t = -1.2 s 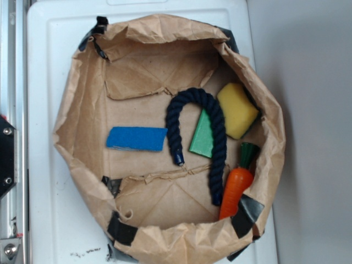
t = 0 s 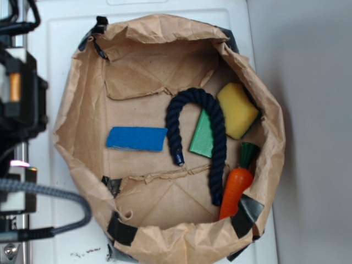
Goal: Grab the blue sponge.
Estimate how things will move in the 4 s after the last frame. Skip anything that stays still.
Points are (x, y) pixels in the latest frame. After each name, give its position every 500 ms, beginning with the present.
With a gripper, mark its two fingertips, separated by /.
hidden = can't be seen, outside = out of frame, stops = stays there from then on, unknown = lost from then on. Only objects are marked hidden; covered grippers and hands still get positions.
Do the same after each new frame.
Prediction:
black robot gripper: outside outside (139, 159)/(181, 164) (140, 133)/(180, 139) (140, 109)/(179, 111) (132, 92)/(171, 96) (111, 112)/(148, 120) (111, 133)/(148, 135) (126, 143)/(163, 135)

